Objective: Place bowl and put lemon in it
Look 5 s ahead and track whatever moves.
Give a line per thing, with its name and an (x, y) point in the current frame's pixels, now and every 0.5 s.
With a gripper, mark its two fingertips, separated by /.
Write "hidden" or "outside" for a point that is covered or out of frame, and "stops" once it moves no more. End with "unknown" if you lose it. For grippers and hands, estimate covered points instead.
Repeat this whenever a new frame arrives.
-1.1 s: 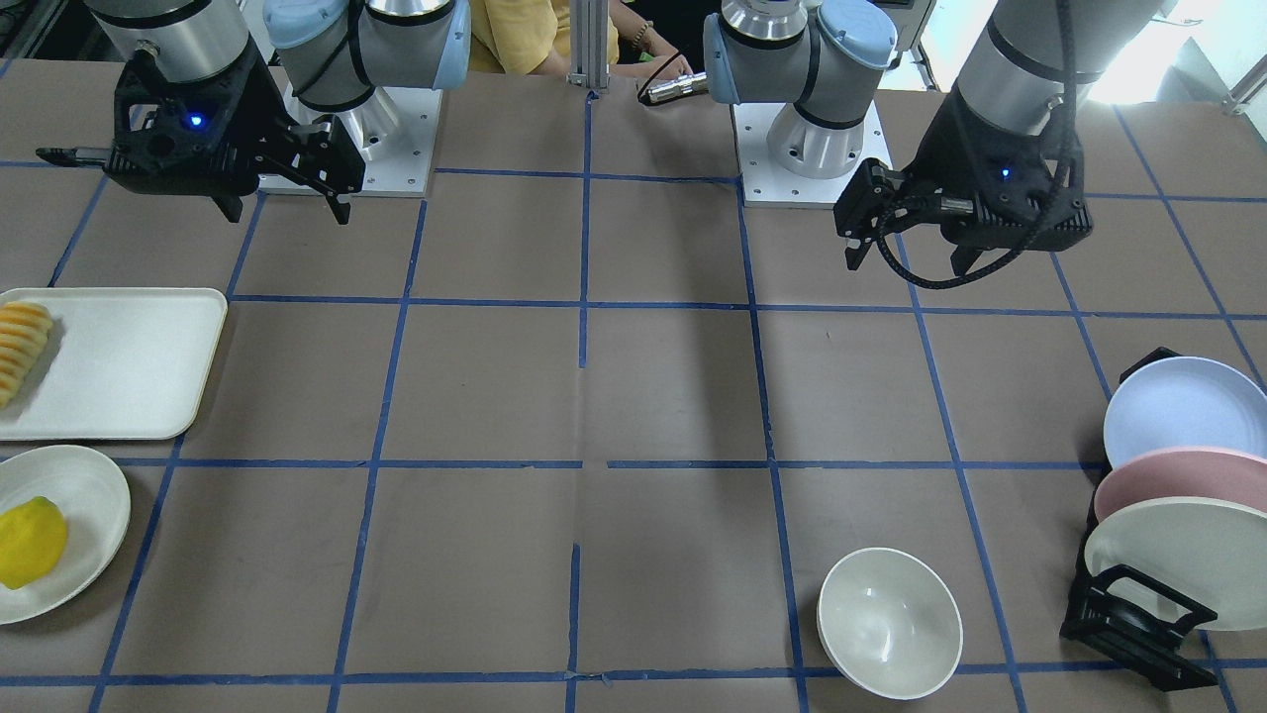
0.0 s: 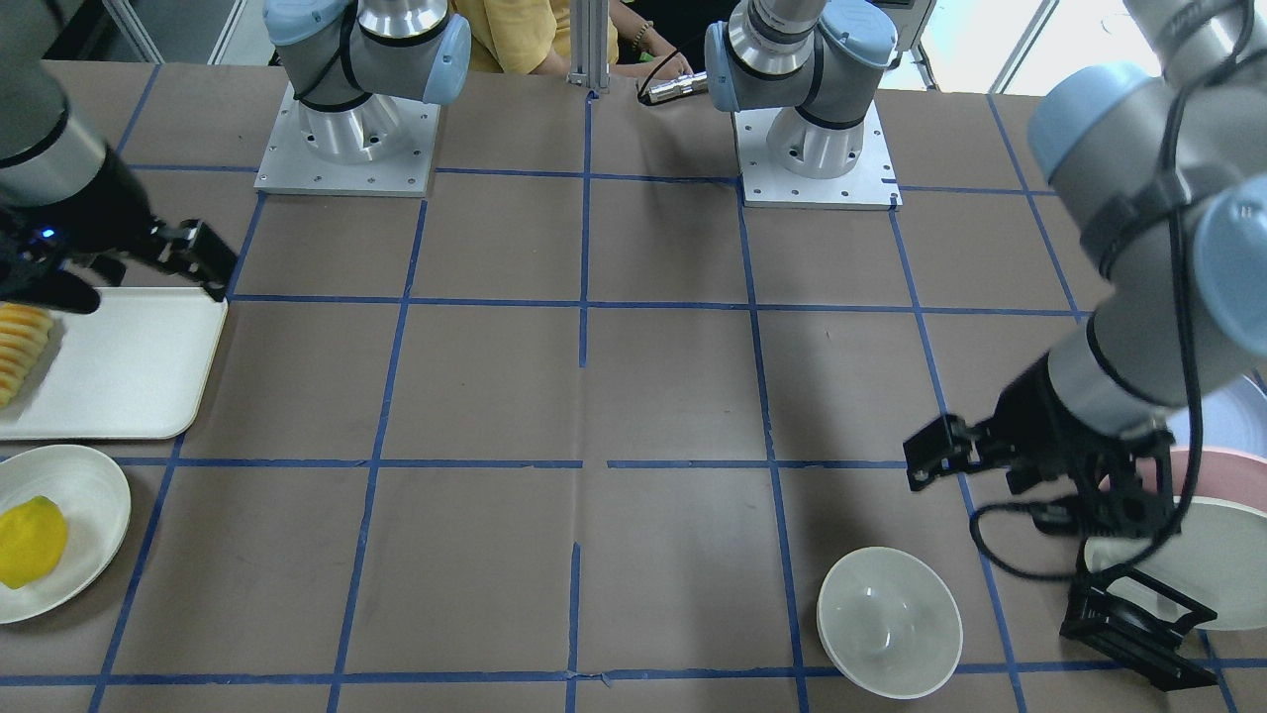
white bowl: (889, 624) (889, 624) (885, 621) (832, 575) (780, 529) (722, 484) (604, 455) (573, 450) (581, 454) stops
yellow lemon: (28, 543) (28, 543) (27, 541) (24, 520) (20, 499) (17, 475) (124, 394) (288, 376) (360, 390) (432, 404) (519, 444)
robot's left gripper: (1006, 479)/(915, 477) (1012, 615)/(930, 609) (989, 622)/(917, 615) (946, 623)/(929, 622) (935, 607)/(935, 607) (776, 498)/(776, 498) (635, 459)/(635, 459) (638, 461)/(638, 461) (657, 459)/(630, 458) (773, 423)/(693, 420) (908, 319)/(815, 311)
robot's right gripper: (228, 290)/(132, 276) (107, 414)/(7, 410) (53, 481)/outside (60, 525)/outside (61, 527)/outside (58, 458)/outside (177, 364)/(116, 361) (352, 357)/(296, 352) (432, 380)/(377, 376) (488, 395)/(436, 394) (584, 432)/(535, 432)

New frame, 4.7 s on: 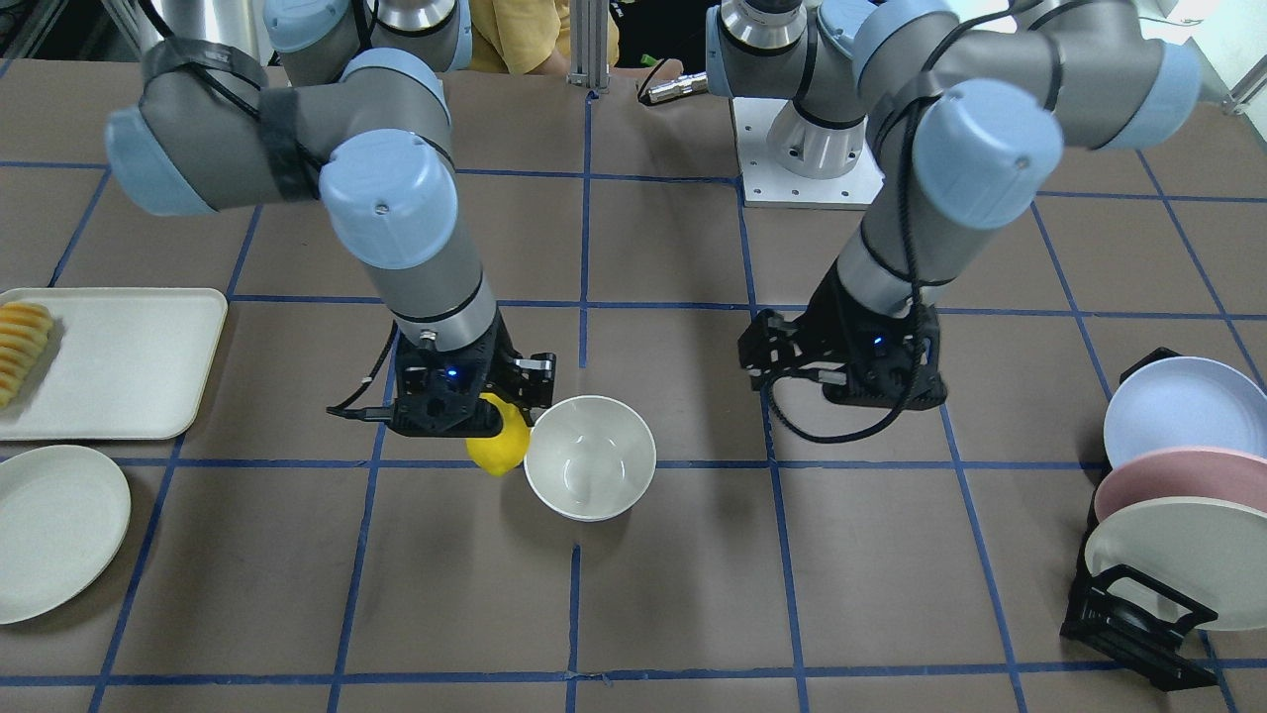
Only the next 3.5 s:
yellow lemon: (497, 436) (533, 448) (569, 461) (586, 467) stops
robot's left gripper: (839, 389)/(754, 383) (922, 299)/(826, 291) (928, 281)/(831, 271) (948, 275)/(850, 269) stops
robot's right gripper: (525, 413)/(474, 412) (597, 437)/(550, 437) (605, 444)/(560, 442) (611, 454)/(564, 451) (608, 442)/(534, 437) (453, 387)/(368, 374) (320, 317)/(232, 300) (303, 286)/(207, 269)

